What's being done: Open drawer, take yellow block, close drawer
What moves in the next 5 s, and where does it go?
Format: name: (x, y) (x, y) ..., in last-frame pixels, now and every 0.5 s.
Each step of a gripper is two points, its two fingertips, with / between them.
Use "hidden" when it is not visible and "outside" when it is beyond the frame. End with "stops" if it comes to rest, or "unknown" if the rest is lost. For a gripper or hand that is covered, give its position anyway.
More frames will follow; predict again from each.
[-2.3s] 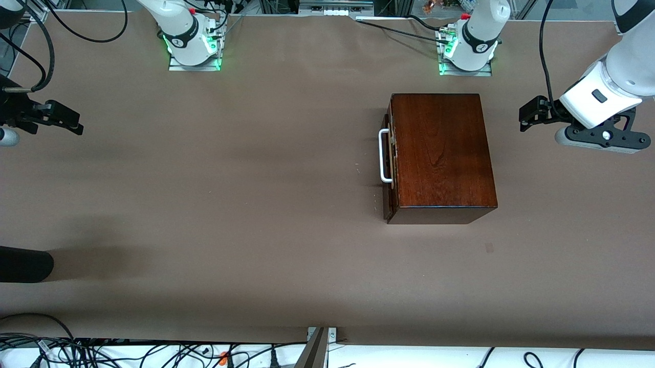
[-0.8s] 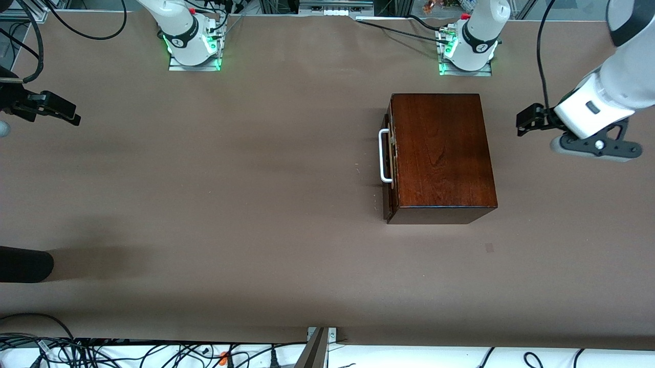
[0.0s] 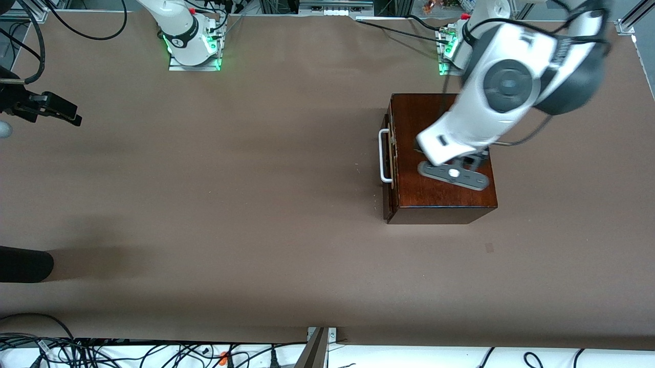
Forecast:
wooden drawer with white handle: (434, 157) (434, 157) (434, 157) (434, 157) (434, 157) (434, 157) (432, 157) (426, 157) (419, 157) (413, 157) (408, 157)
yellow block: hidden hidden hidden hidden hidden hidden hidden (397, 146) (392, 147) (386, 147) (381, 147)
robot's left gripper: (424, 153)/(460, 163) (363, 143)/(396, 146) (350, 151)/(379, 152) (359, 157)/(387, 158) (360, 156)/(388, 156) (359, 157)/(387, 158) (354, 153)/(381, 151) (347, 153)/(375, 152) (339, 155)/(366, 153) (336, 156)/(363, 153) (328, 155)/(356, 153)

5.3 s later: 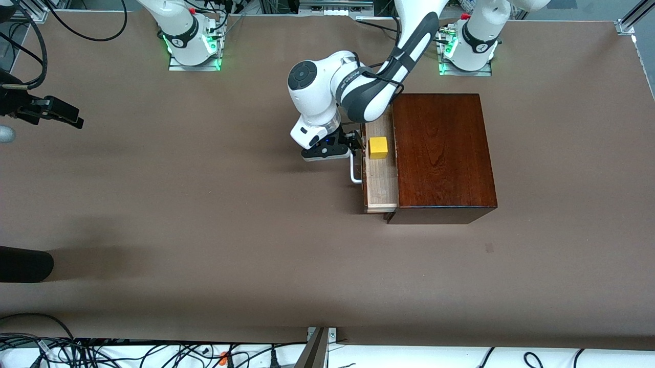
robot's left gripper: (325, 155)/(352, 153) (321, 156)/(349, 153) (320, 155)/(348, 153) (317, 153)/(345, 151) (312, 157)/(341, 154) (343, 157)/(375, 154) (413, 165)/(451, 171) (483, 144)/(524, 157) (512, 141)/(551, 154) (520, 145)/(560, 152) (519, 135)/(559, 140)
robot's right gripper: (39, 121)/(80, 124) (40, 121)/(80, 124) (40, 121)/(80, 124) (40, 121)/(80, 124) (40, 121)/(80, 125) (41, 121)/(81, 125) (86, 118)/(123, 127) (186, 90)/(212, 113) (270, 82)/(282, 113) (318, 99)/(326, 130) (366, 113)/(365, 141)

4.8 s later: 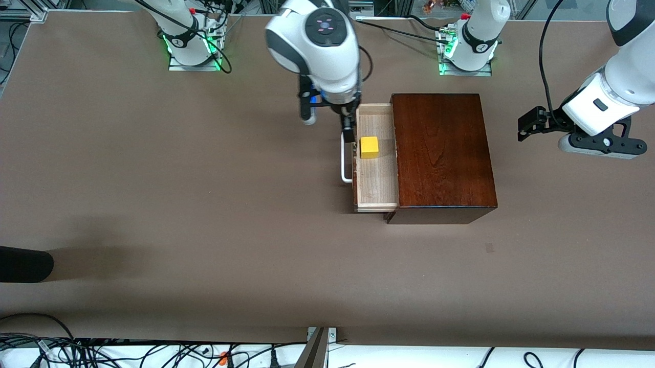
yellow block: (369, 146) (369, 146) (369, 146) (369, 146) (371, 145) (352, 127) (263, 155) (208, 162) (166, 168) (172, 170) (177, 172)
robot's left gripper: (520, 137)/(560, 142) (520, 134)/(559, 139) (525, 132)/(565, 137) (525, 131)/(566, 137) (526, 131)/(567, 137) (530, 131)/(570, 136) (526, 129)/(567, 137) (507, 125)/(544, 143) (428, 129)/(453, 154) (357, 124)/(364, 156) (333, 136)/(329, 164)
robot's right gripper: (350, 108)/(352, 138) (371, 118)/(370, 145) (368, 128)/(368, 154) (368, 135)/(368, 160) (370, 140)/(371, 155) (355, 119)/(357, 137) (256, 145)/(268, 162) (162, 150)/(180, 159) (161, 169)/(178, 170) (170, 172)/(185, 171) (162, 172)/(185, 170)

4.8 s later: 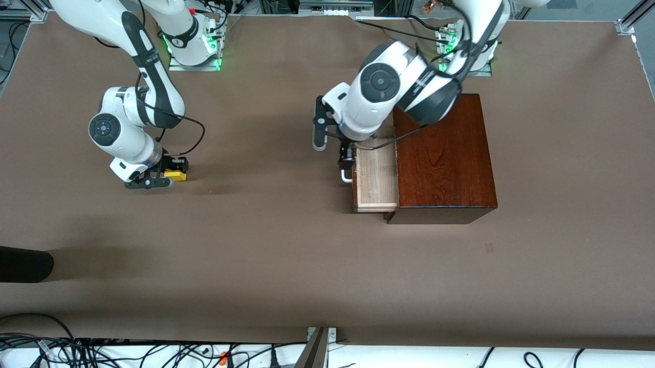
wooden drawer with white handle: (396, 157) (396, 157) (399, 157) (417, 157) (429, 157) (433, 157) stops
robot's left gripper: (342, 132)/(341, 162) (328, 140)/(323, 167) (337, 142)/(333, 169) (356, 145)/(352, 173) (372, 148)/(370, 177) (380, 150)/(379, 179) (381, 147)/(383, 177) (408, 116)/(423, 148) (500, 136)/(528, 163) (522, 132)/(564, 142) (529, 137)/(571, 138)
robot's right gripper: (166, 172)/(183, 171) (158, 172)/(185, 171) (134, 163)/(165, 163) (70, 150)/(105, 154) (57, 142)/(93, 145) (58, 141)/(94, 144) (61, 142)/(97, 144) (61, 140)/(98, 142) (55, 136)/(93, 138) stops

